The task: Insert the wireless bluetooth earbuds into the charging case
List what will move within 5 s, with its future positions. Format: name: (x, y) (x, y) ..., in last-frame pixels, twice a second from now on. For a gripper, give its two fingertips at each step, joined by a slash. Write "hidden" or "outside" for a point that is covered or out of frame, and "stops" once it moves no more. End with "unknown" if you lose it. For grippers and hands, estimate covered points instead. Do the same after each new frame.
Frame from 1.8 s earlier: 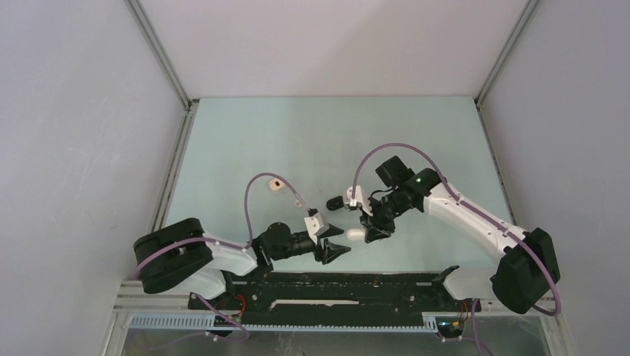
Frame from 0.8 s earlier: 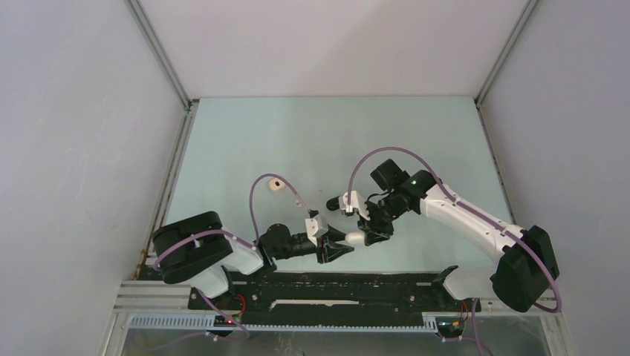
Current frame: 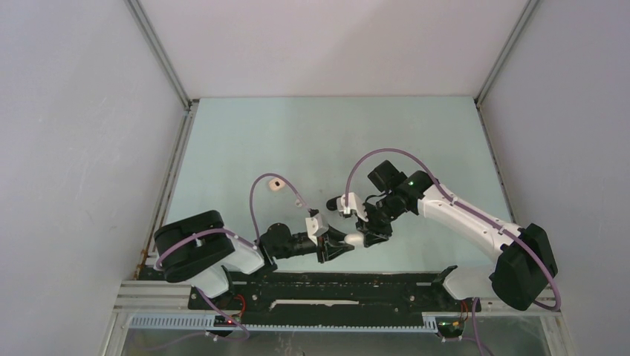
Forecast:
robot's right gripper: (364, 244)/(363, 238) (364, 243)/(363, 237) (364, 243)/(363, 236) (364, 245)/(362, 232) (363, 231)/(361, 219) (385, 197)/(391, 180) (400, 195)/(403, 193) (400, 203)/(405, 201) (397, 207)/(401, 205) stops

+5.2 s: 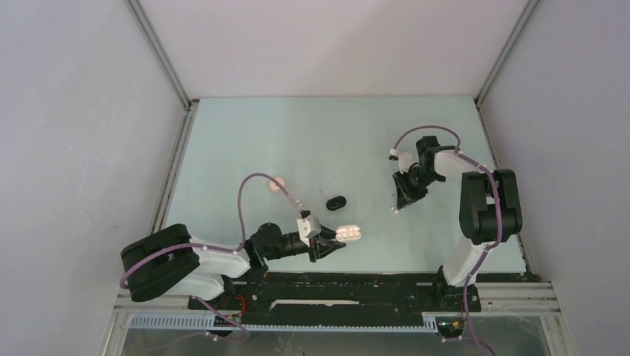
white earbud: (395, 209) (394, 210) (394, 211) (393, 211) (386, 209) (377, 224) (354, 236) hidden hidden hidden hidden
robot's right gripper: (398, 207)/(401, 206) (395, 208)/(399, 207) (394, 208)/(396, 207) (392, 209)/(394, 208) (393, 204)/(393, 204) (380, 223)/(380, 223) (355, 235)/(354, 235) (348, 238)/(348, 237) (347, 235)/(346, 235) stops

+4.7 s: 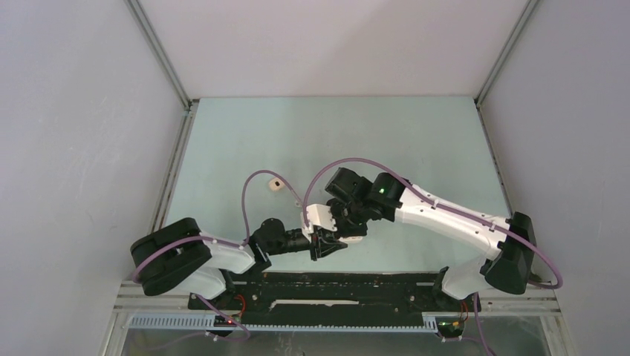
white charging case: (350, 235) (350, 235) (328, 221) (305, 208) (284, 205) (262, 206) (253, 207) stops
white earbud: hidden hidden hidden (302, 207) (286, 207) (264, 207) (255, 208) stops
robot's left gripper: (347, 238)/(348, 244) (346, 238)/(347, 243) (346, 238)/(347, 243) (313, 214)/(317, 218) (263, 212)/(267, 212) (254, 215)/(259, 214) stops
robot's right gripper: (343, 236)/(343, 235) (344, 238)/(343, 234) (369, 204)/(371, 182) (351, 192)/(353, 187) (305, 205)/(306, 203) (296, 211)/(296, 209) (297, 209)/(298, 206) (298, 206)/(299, 202) (297, 206)/(299, 202) (299, 204)/(301, 200) (323, 194)/(325, 191)

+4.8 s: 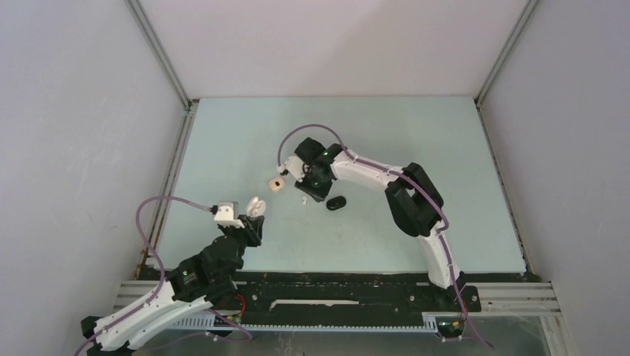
white charging case: (256, 208) (256, 208) (256, 208) (257, 208) (257, 208) (257, 207) (261, 206) (273, 206) (282, 206) stops
white earbud: (258, 208) (258, 208) (258, 208) (259, 208) (259, 208) (259, 208) (263, 208) (275, 208) (282, 208) stops
white earbud: (304, 201) hidden (308, 202) (304, 201) (299, 204) (296, 202) (300, 201) hidden hidden (382, 239) (382, 239)
robot's left gripper: (256, 216)/(261, 216) (257, 215)/(262, 215) (257, 216)/(262, 216) (257, 216)/(262, 216) (257, 216)/(262, 216) (257, 216)/(262, 216) (260, 215)/(265, 215) (279, 216)/(284, 217) (281, 214)/(285, 215) (280, 216)/(285, 218) (283, 219)/(288, 221)
robot's right gripper: (318, 200)/(319, 197) (314, 192)/(316, 189) (312, 201)/(314, 200) (309, 199)/(311, 198) (303, 202)/(305, 201) (299, 202)/(299, 202) (310, 195)/(310, 195) (346, 203)/(346, 203) (385, 239)/(385, 239) (384, 234)/(383, 232) (380, 220)/(381, 217)

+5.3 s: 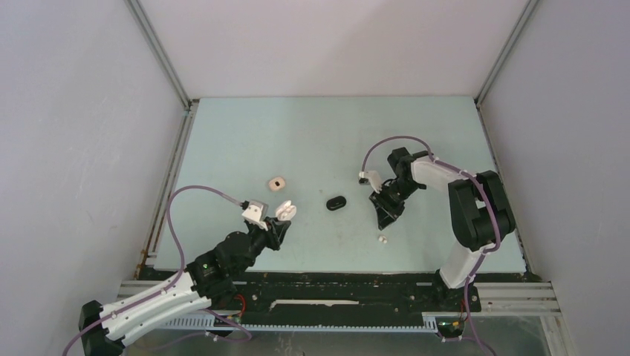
white charging case: (285, 210) (285, 210) (285, 209) (285, 209) (288, 209) (303, 221) (319, 235) (323, 239) stops
white earbud: (286, 212) (286, 212) (286, 211) (285, 211) (289, 210) (304, 223) (318, 237) (322, 241) stops
white earbud: (382, 239) (382, 239) (382, 239) (381, 242) (382, 235) (358, 234) (333, 233) hidden hidden hidden hidden
robot's left gripper: (284, 219)/(289, 221) (284, 219)/(289, 221) (284, 218)/(289, 220) (284, 217)/(289, 219) (287, 217)/(291, 219) (311, 233)/(314, 237) (318, 240)/(320, 245) stops
robot's right gripper: (379, 227)/(381, 225) (381, 230)/(383, 227) (381, 235)/(383, 233) (379, 240)/(380, 238) (380, 232)/(380, 232) (353, 234)/(353, 234) (328, 228)/(328, 228) (328, 241)/(328, 241) (329, 234)/(329, 234) stops

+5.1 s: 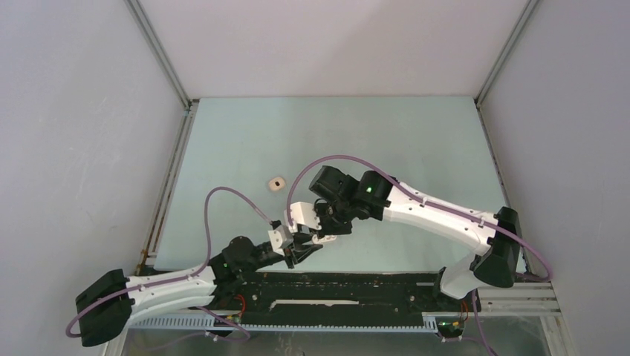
white charging case: (324, 236) (323, 234) (320, 229) (318, 223) (316, 219) (315, 217) (315, 215) (315, 214) (314, 219) (316, 222) (319, 221)
white earbud: (323, 239) (322, 237) (319, 232) (317, 226) (315, 222) (313, 220) (313, 218) (313, 217) (312, 222) (314, 225) (317, 224)
white earbud: hidden hidden hidden (326, 222) (326, 219) (324, 217) (325, 215) (334, 217) (358, 227) (363, 234) (362, 233)
robot's left gripper: (320, 238)/(322, 243) (319, 234)/(321, 240) (317, 229)/(319, 234) (316, 224)/(319, 230) (313, 220)/(315, 226) (313, 219)/(315, 225) (312, 216)/(314, 221) (311, 214)/(313, 219) (311, 218)/(312, 223) stops
robot's right gripper: (328, 233)/(328, 233) (327, 232)/(327, 232) (326, 225)/(326, 225) (325, 220)/(325, 220) (325, 215)/(325, 215) (324, 212)/(324, 212) (323, 211)/(323, 211) (337, 200)/(337, 200) (364, 216)/(364, 216) (362, 229)/(364, 227) (356, 211)/(356, 196)

